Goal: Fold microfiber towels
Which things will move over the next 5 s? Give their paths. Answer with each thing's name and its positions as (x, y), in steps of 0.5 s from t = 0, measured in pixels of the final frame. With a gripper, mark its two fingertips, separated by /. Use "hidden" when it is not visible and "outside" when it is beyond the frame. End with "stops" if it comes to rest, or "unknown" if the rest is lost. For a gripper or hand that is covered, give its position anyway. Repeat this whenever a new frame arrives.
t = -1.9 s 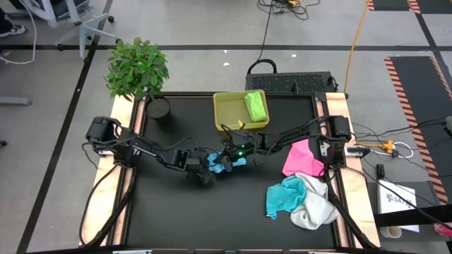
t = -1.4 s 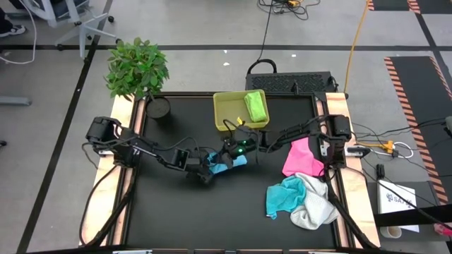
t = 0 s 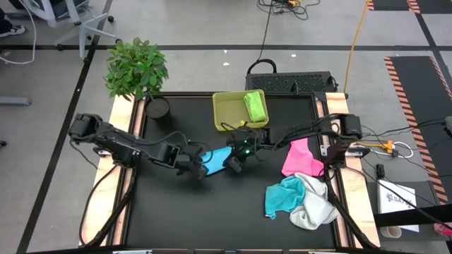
light blue microfiber towel: (224, 158) (224, 158) (225, 158) (225, 158) (225, 158) (226, 158) (226, 158) (226, 158) (237, 134) (247, 110) (252, 93)
right gripper: (228, 159)/(226, 151) (245, 155)/(242, 147) (241, 156)/(238, 147) (238, 157)/(236, 147) (239, 157)/(236, 145) (240, 157)/(236, 144) (242, 157)/(237, 144) (239, 153)/(237, 150) (247, 131)/(246, 128) (255, 110)/(255, 106) (257, 94)/(258, 91)

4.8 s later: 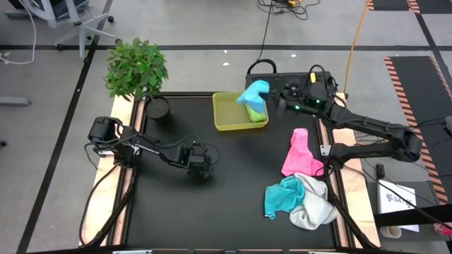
light blue microfiber towel: (254, 95) (249, 89) (245, 83) (241, 82) (237, 89) (237, 89) (242, 80) (242, 84) (242, 84) (240, 81) (232, 86)
right gripper: (260, 97)/(260, 93) (254, 91)/(254, 87) (247, 85)/(249, 82) (242, 84)/(244, 81) (238, 93)/(241, 90) (238, 93)/(241, 90) (243, 82)/(245, 79) (242, 86)/(244, 83) (241, 85)/(243, 82) (240, 81)/(242, 78) (232, 88)/(234, 86)

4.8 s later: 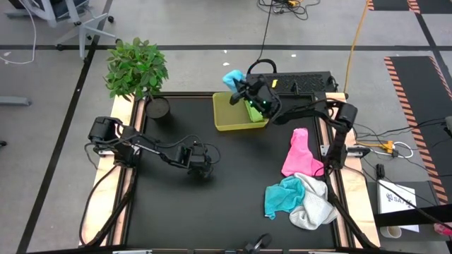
light blue microfiber towel: (234, 81) (228, 92) (229, 99) (232, 108) (233, 113) (234, 118) stops
left gripper: (210, 169)/(208, 159) (210, 169)/(208, 159) (210, 169)/(208, 159) (211, 169)/(208, 159) (211, 169)/(209, 159) (211, 169)/(209, 159) (211, 166)/(209, 156) (211, 160)/(210, 150) stops
right gripper: (234, 82)/(236, 79) (228, 98)/(230, 95) (232, 110)/(234, 107) (239, 117)/(238, 112) (241, 118)/(240, 110) (244, 120)/(242, 109) (240, 122)/(240, 112) (231, 121)/(230, 115) (227, 122)/(227, 117) (228, 123)/(228, 119) (237, 123)/(237, 119)

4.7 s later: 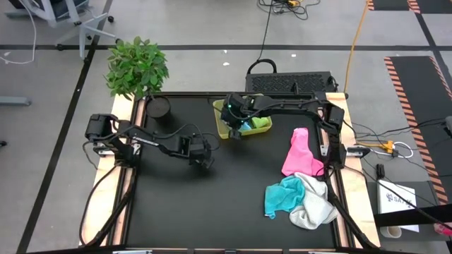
right gripper: (229, 123)/(229, 119) (240, 122)/(240, 118) (238, 119)/(239, 115) (229, 122)/(230, 118) (231, 120)/(233, 116) (236, 112)/(240, 110) (241, 106)/(244, 104) (245, 108)/(248, 107) (250, 118)/(252, 116) (250, 122)/(252, 119) (240, 116)/(244, 114)

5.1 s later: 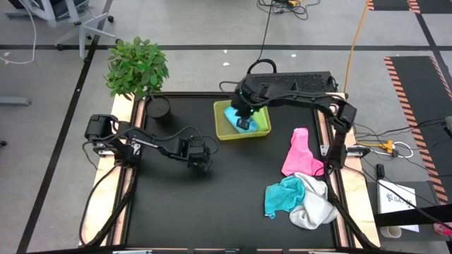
light blue microfiber towel: (241, 119) (243, 119) (246, 118) (249, 117) (251, 117) (250, 117) (250, 117) (250, 117) (251, 118) (253, 120) (254, 120)
yellow-green plastic basket: (242, 119) (242, 119) (243, 118) (247, 117) (249, 117) (249, 118) stops
folded lime green towel: (258, 117) (258, 117) (259, 117) (264, 116) (266, 116) stops
right gripper: (238, 115)/(242, 112) (239, 115)/(242, 113) (241, 114)/(245, 112) (249, 112)/(252, 110) (253, 114)/(256, 113) (255, 120)/(257, 118) (254, 120)/(257, 117) (253, 119)/(256, 117) (251, 120)/(254, 118) (245, 116)/(248, 113) (239, 116)/(243, 114)

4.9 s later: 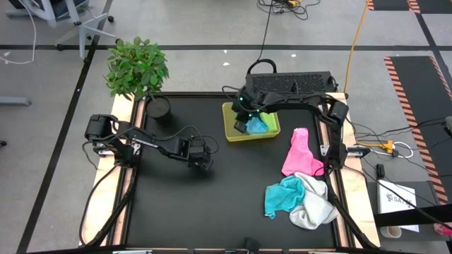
right gripper: (237, 118)/(241, 116) (248, 111)/(251, 109) (251, 111)/(254, 109) (255, 118)/(258, 116) (255, 121)/(258, 119) (255, 121)/(257, 119) (254, 122)/(257, 119) (252, 122)/(256, 119) (250, 115)/(254, 112) (248, 110)/(252, 108) (249, 109)/(253, 107)

